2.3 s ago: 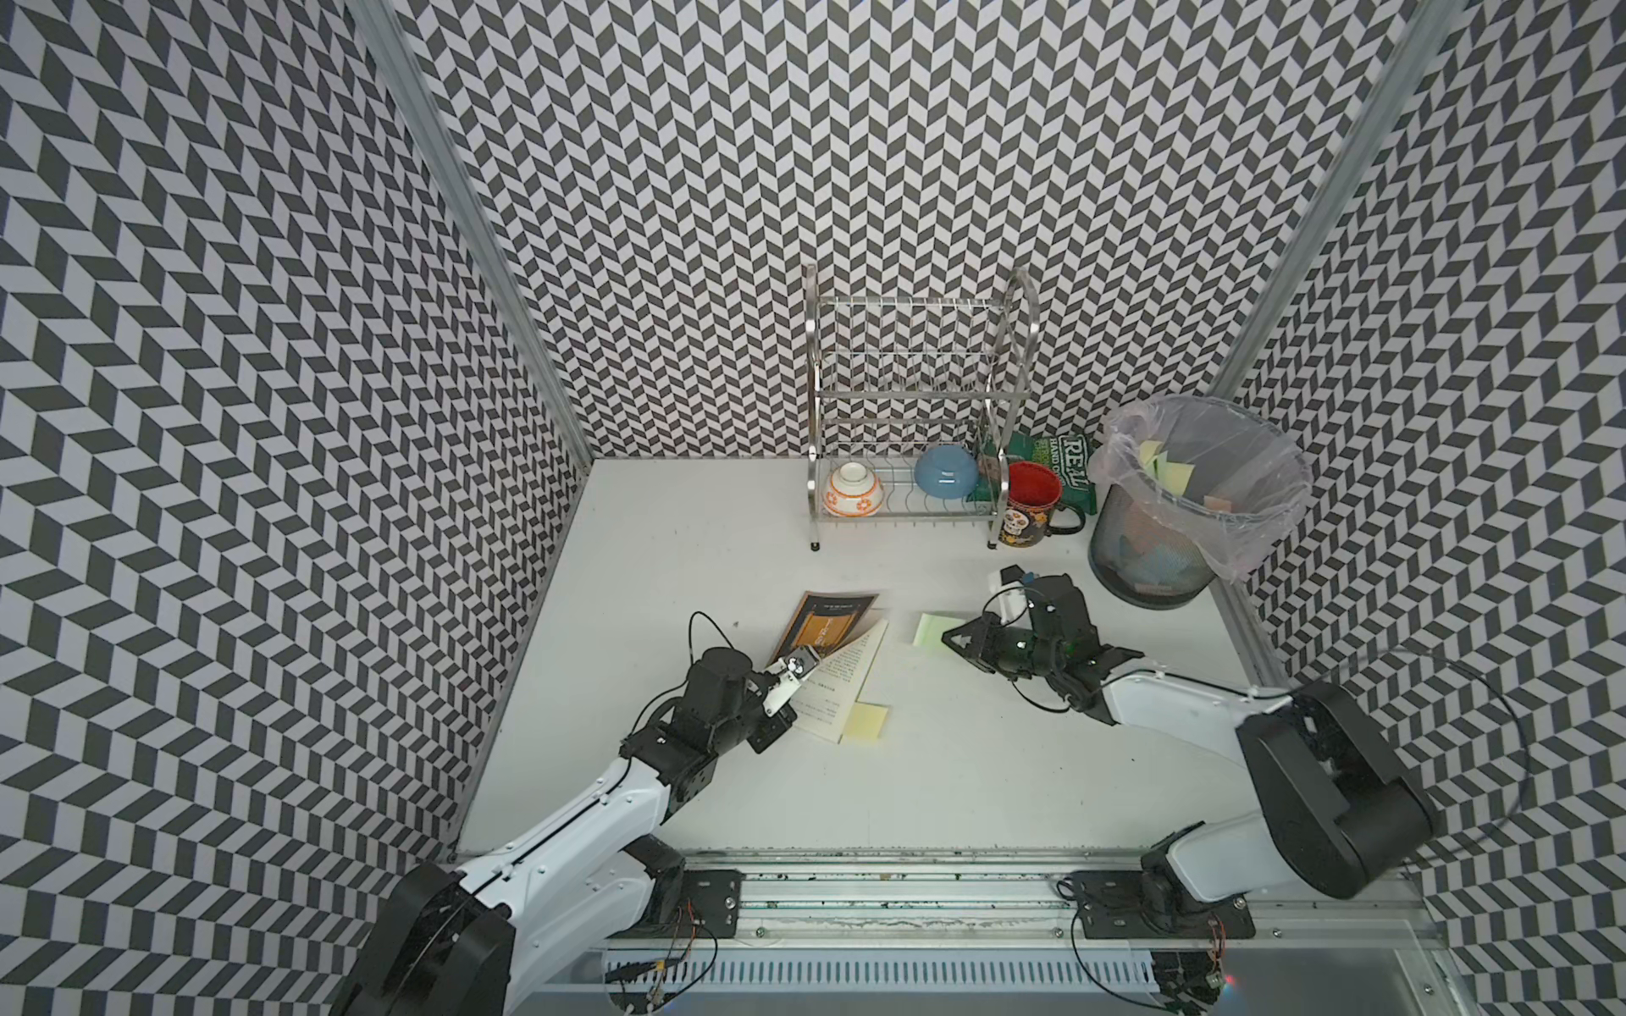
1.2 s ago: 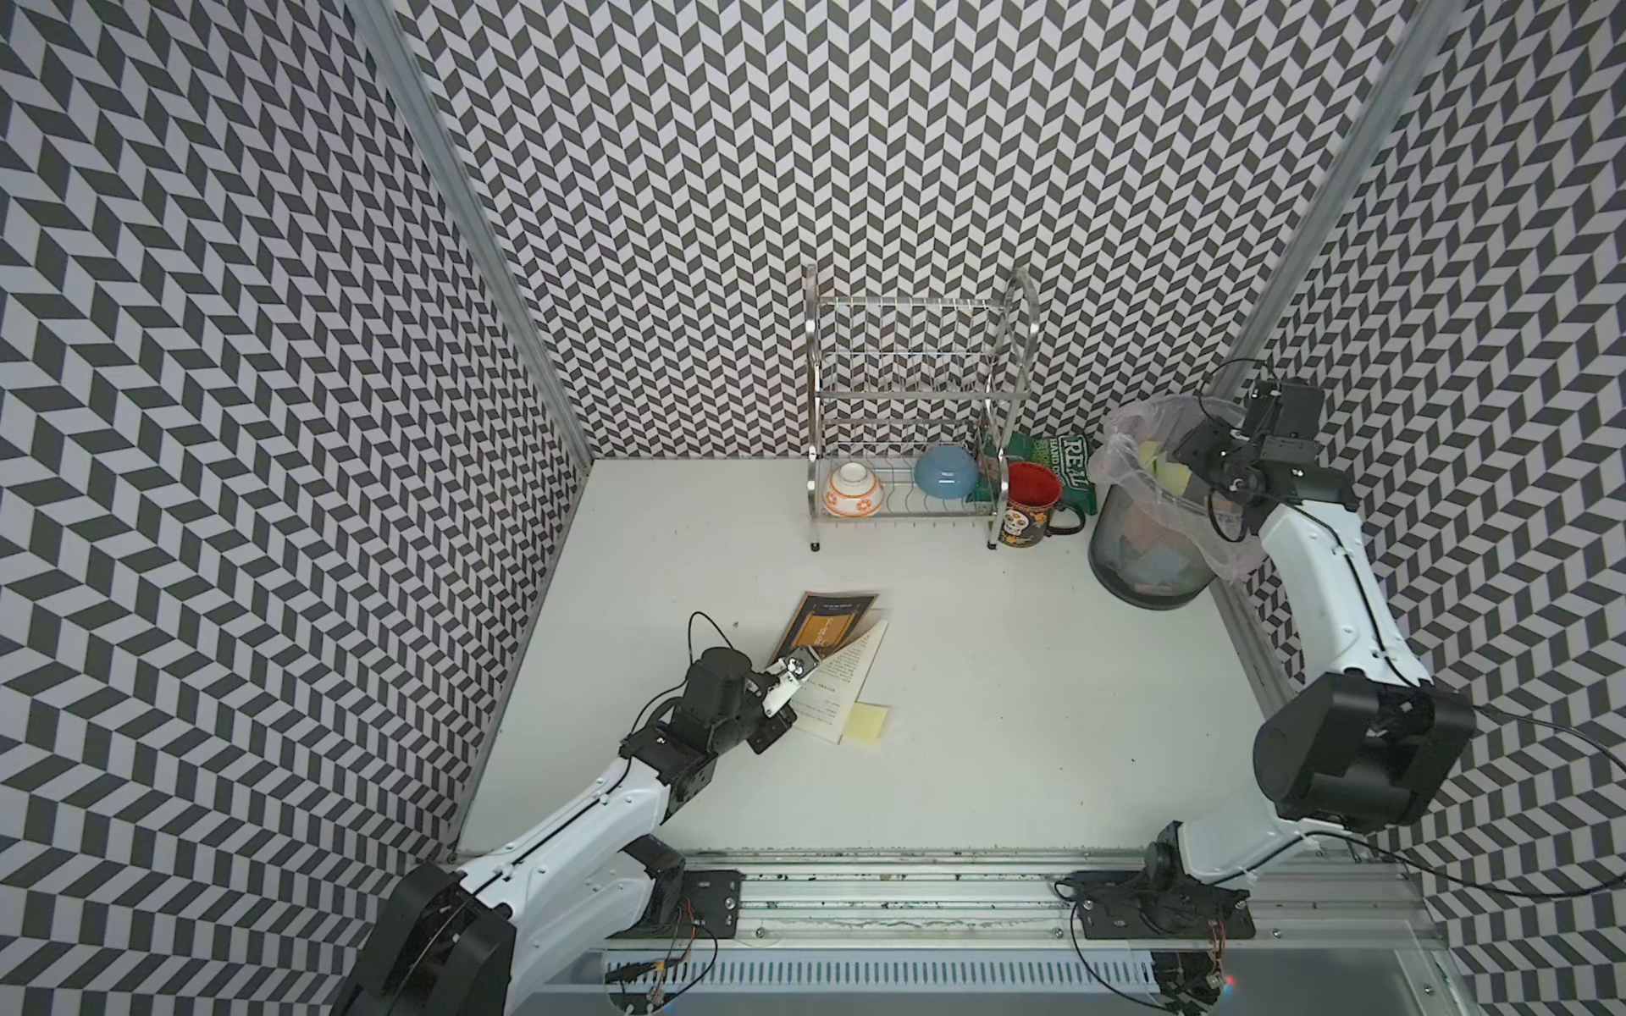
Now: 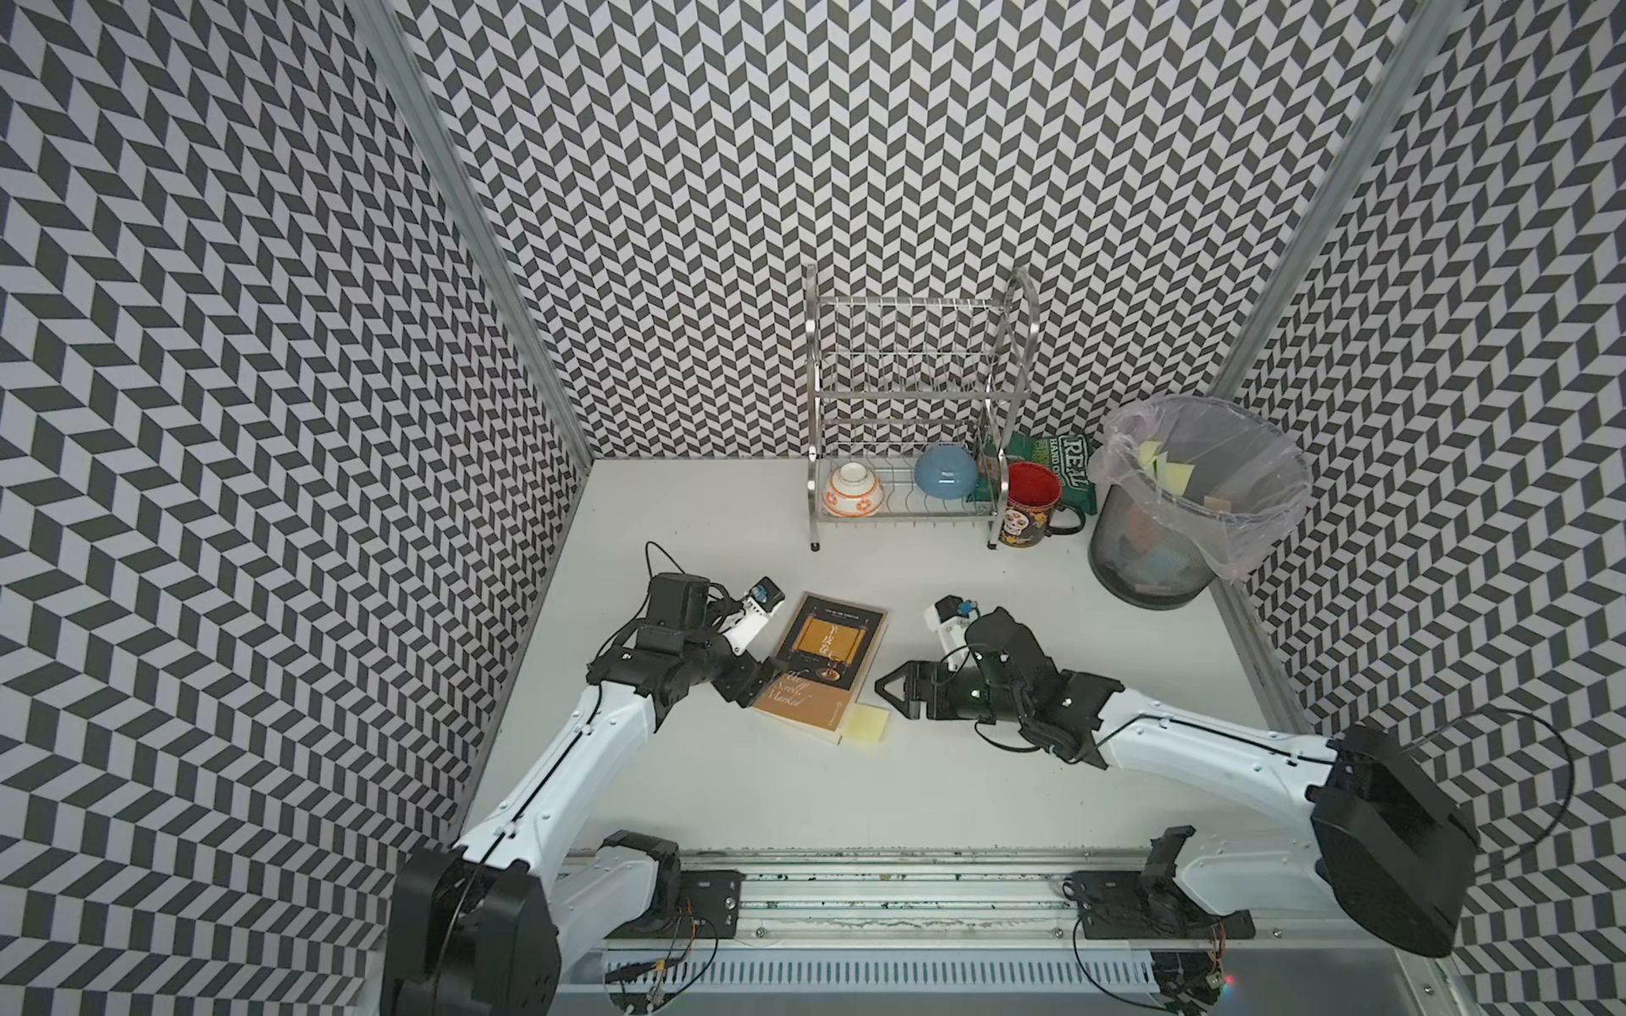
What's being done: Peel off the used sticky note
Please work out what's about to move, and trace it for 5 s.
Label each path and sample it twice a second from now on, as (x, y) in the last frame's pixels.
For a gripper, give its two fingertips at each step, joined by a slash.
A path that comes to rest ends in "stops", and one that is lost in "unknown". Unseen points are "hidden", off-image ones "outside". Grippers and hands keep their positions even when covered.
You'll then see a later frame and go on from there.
robot's left gripper: (746, 626)/(783, 666) (699, 643)/(736, 661) (716, 634)/(751, 656) (725, 629)/(759, 651) stops
robot's right gripper: (878, 683)/(915, 685) (840, 708)/(872, 711) (833, 722)/(866, 730) (820, 715)/(853, 724) (815, 716)/(847, 726) (809, 713)/(840, 722) (807, 709)/(838, 720) (805, 699)/(832, 712) (806, 699)/(830, 712) (815, 678)/(835, 693) (814, 653)/(829, 666)

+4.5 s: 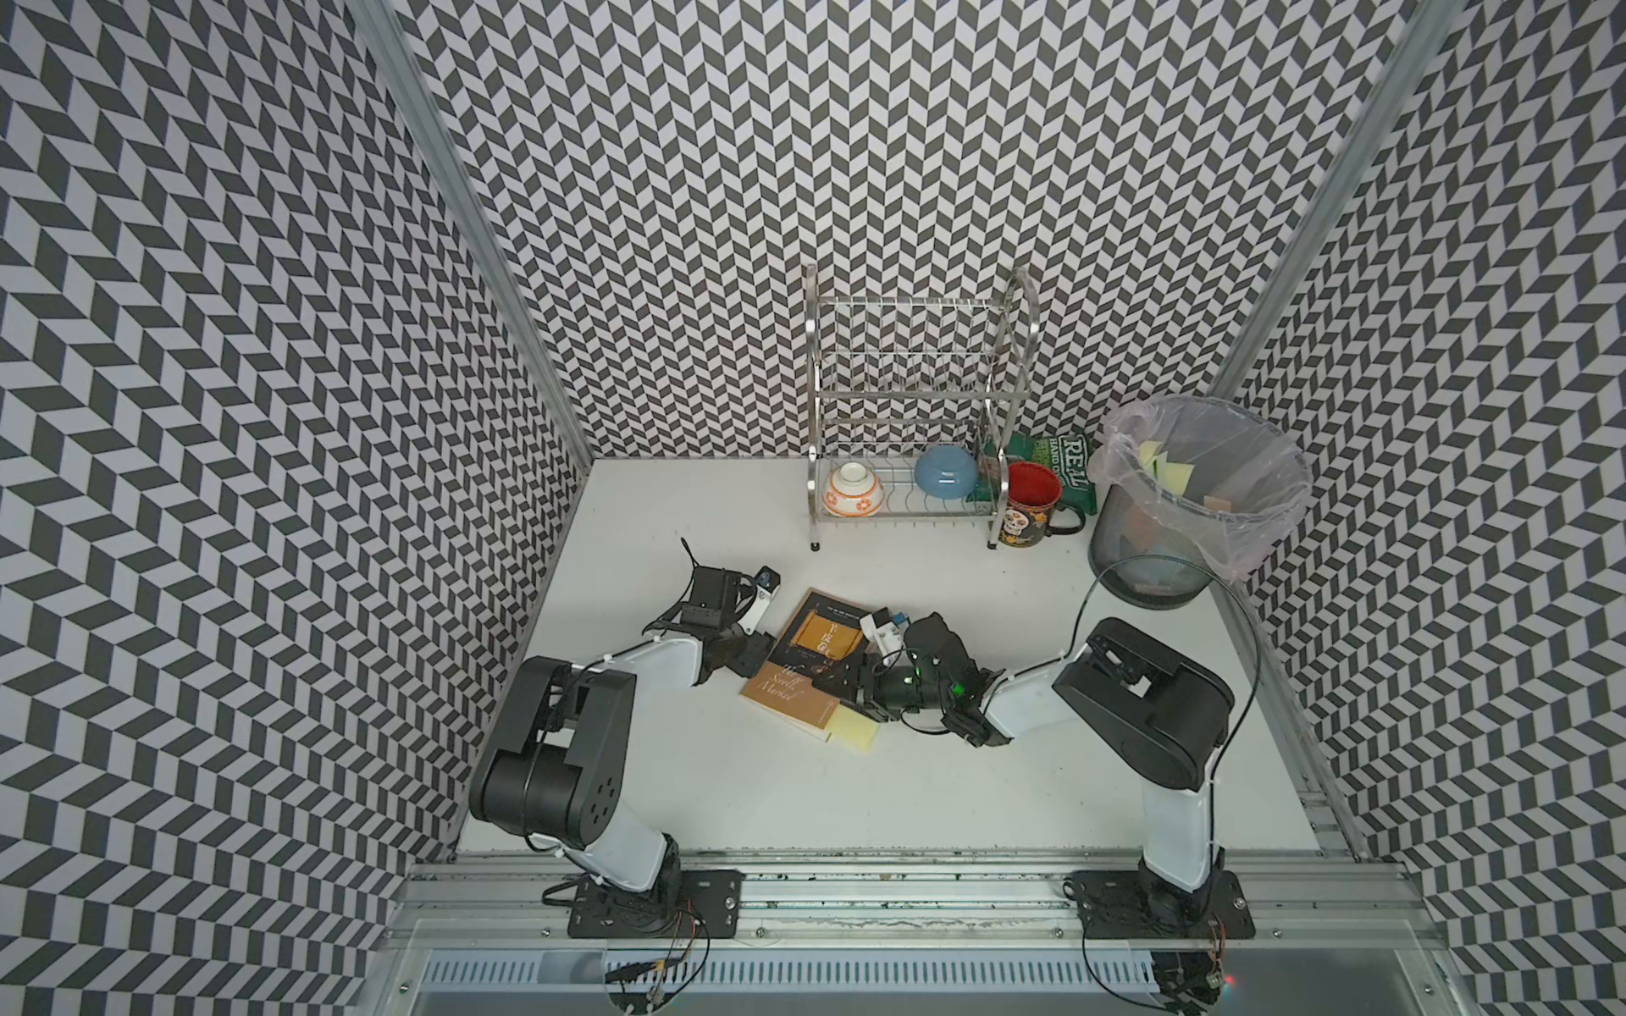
robot's left gripper: (733, 625)/(766, 648) (733, 625)/(766, 648) (731, 638)/(766, 671) (785, 684)/(808, 741) (790, 665)/(814, 716) (805, 663)/(827, 715) (807, 662)/(827, 709) (810, 664)/(820, 684) (812, 680)/(813, 683) (804, 676)/(805, 678) (788, 659)/(790, 661)
robot's right gripper: (815, 678)/(835, 693) (814, 653)/(829, 666) (823, 652)/(828, 656) (817, 639)/(820, 641) (817, 639)/(820, 642) (816, 639)/(818, 642) (813, 637)/(816, 639) (814, 636)/(817, 639) (818, 619)/(840, 639) (882, 658)/(909, 672) (871, 716)/(897, 728)

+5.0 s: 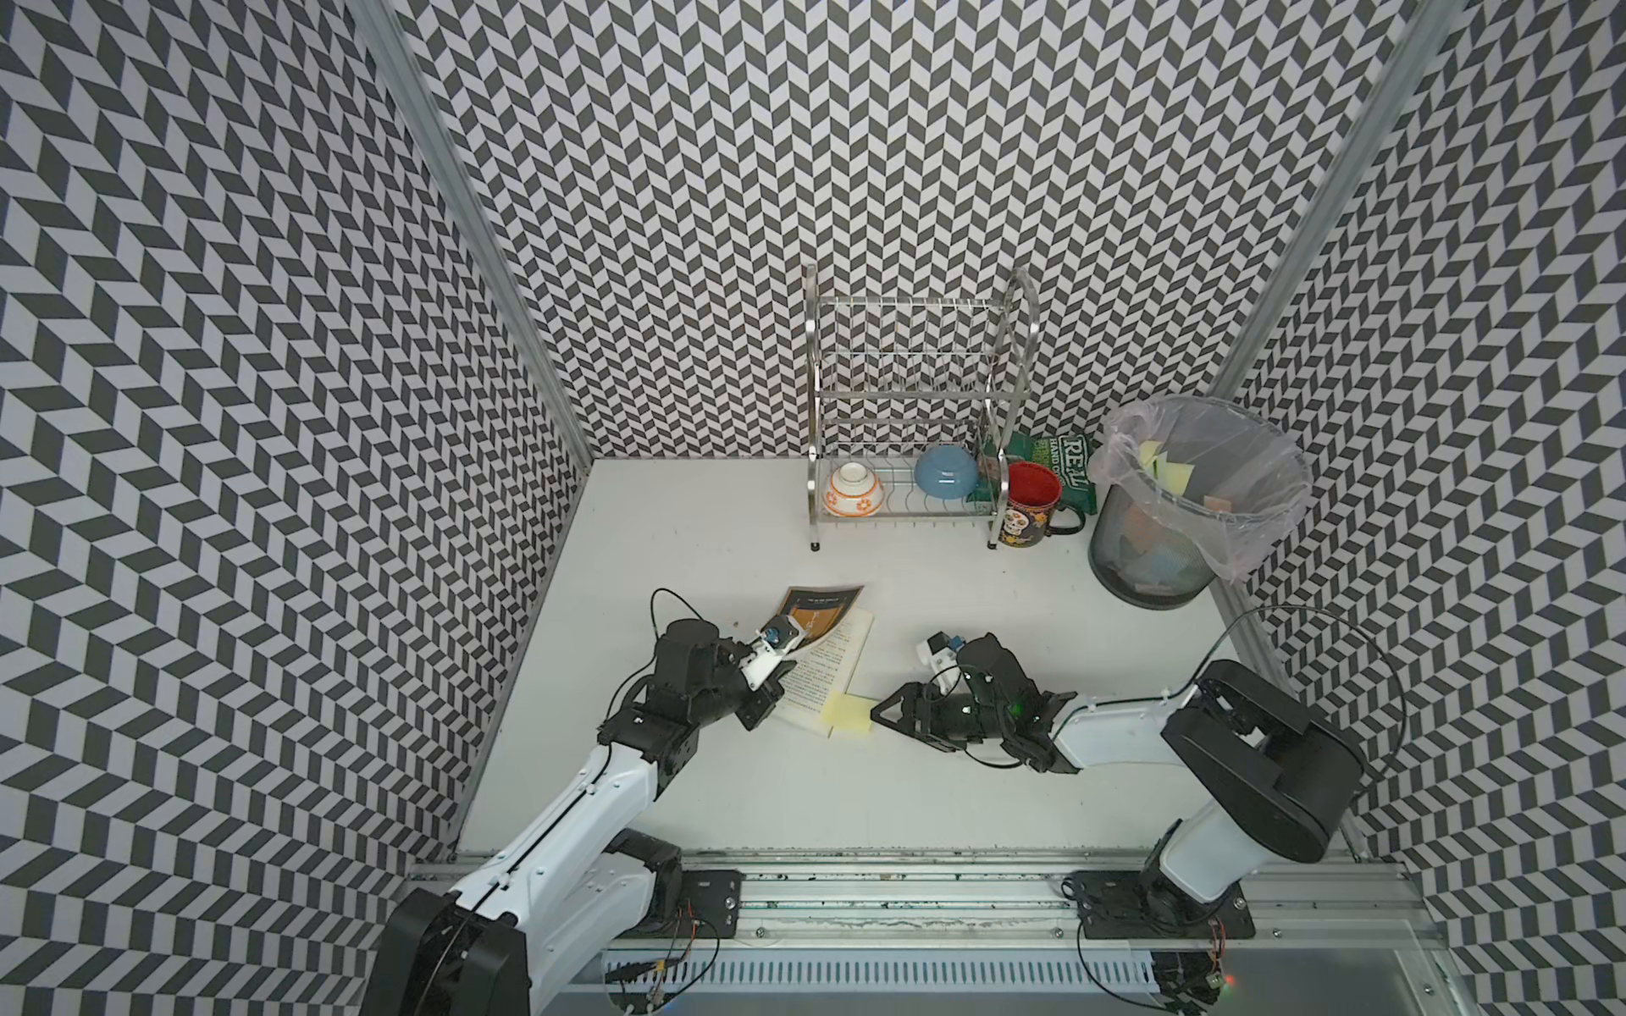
yellow sticky note: (849, 714) (844, 714) (846, 714) (861, 703) (915, 677) (958, 641) (1002, 600) (1148, 447) (1214, 409) hidden hidden
robot's left gripper: (788, 659)/(790, 661) (779, 655)/(781, 657) (779, 655)/(781, 658) (779, 656)/(781, 658) (781, 660)/(783, 662) (780, 656)/(796, 678) (737, 587)/(771, 617) (699, 608)/(737, 628) (699, 618)/(737, 638) (689, 624)/(724, 640) (708, 646)/(739, 666)
robot's right gripper: (871, 716)/(897, 728) (840, 724)/(859, 735) (849, 728)/(853, 730) (863, 714)/(864, 715) (926, 695)/(927, 696) (961, 661)/(963, 661) (987, 621)/(989, 622) (1161, 455)/(1163, 457) (1195, 424)/(1210, 435) (1181, 389)/(1222, 416) (1115, 466)/(1156, 485)

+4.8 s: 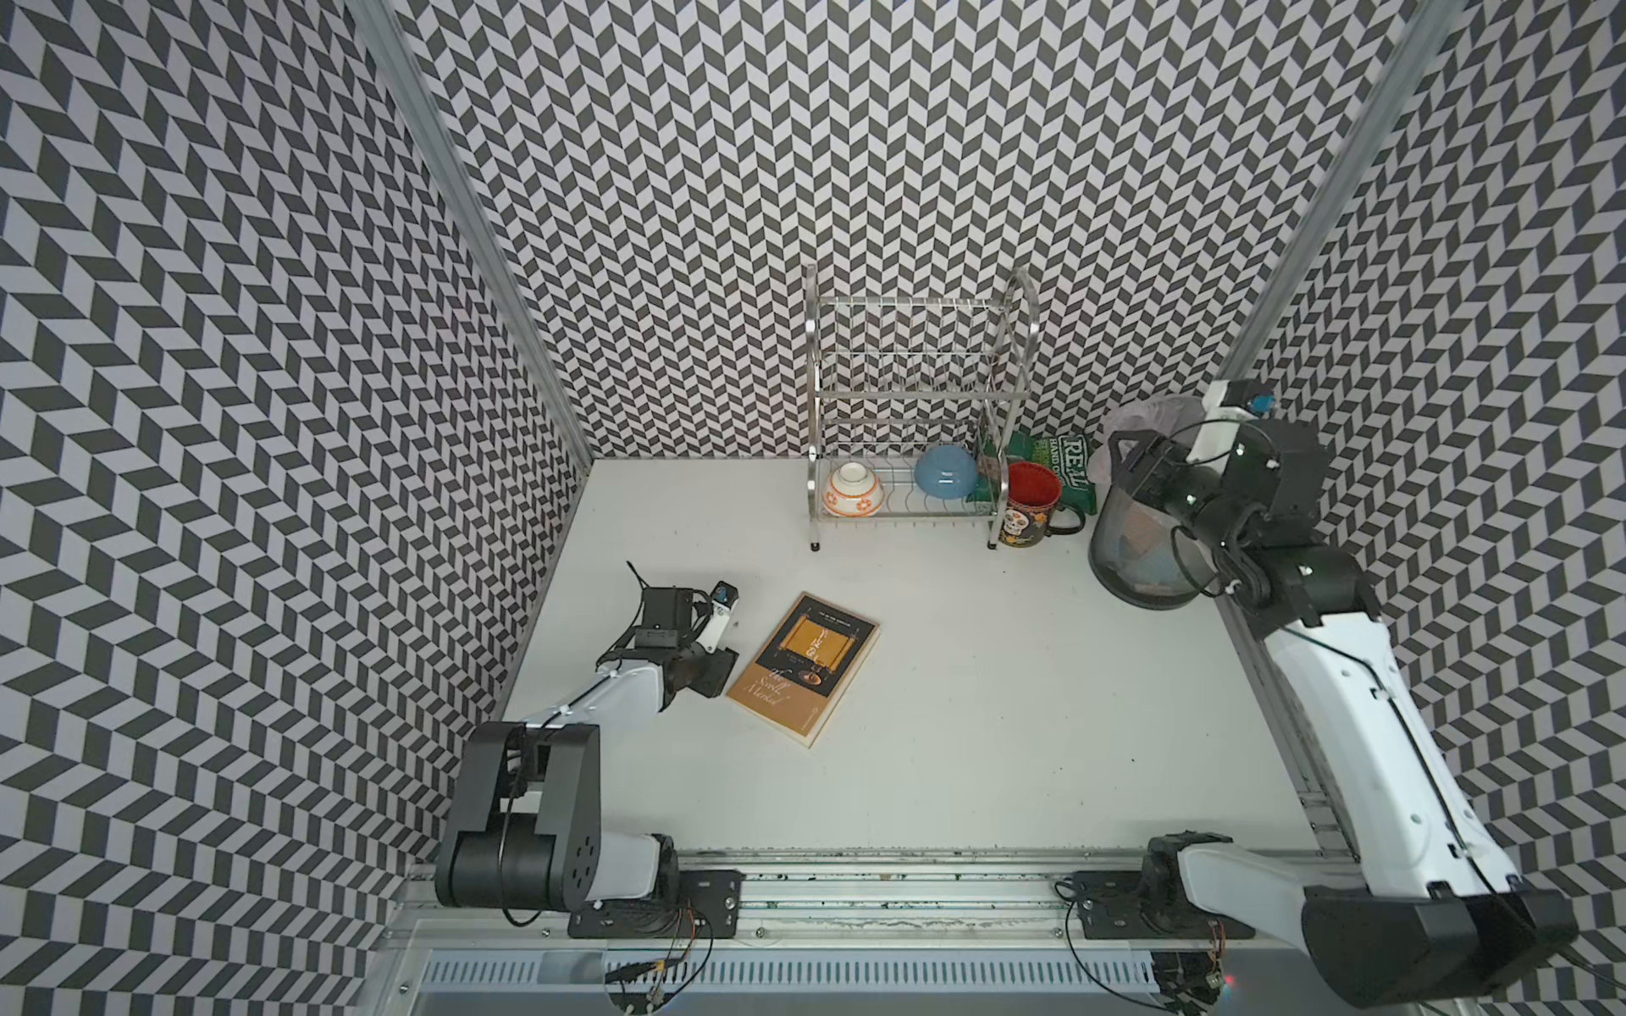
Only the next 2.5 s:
robot's left gripper: (698, 645)/(730, 662) (731, 649)/(760, 673) (753, 667)/(782, 697) (680, 569)/(744, 596) (670, 604)/(733, 615) (658, 576)/(721, 580)
robot's right gripper: (1117, 435)/(1158, 455) (1113, 485)/(1152, 503) (1094, 507)/(1132, 524) (1061, 590)/(1123, 601) (1063, 604)/(1132, 607) (1086, 584)/(1155, 592)

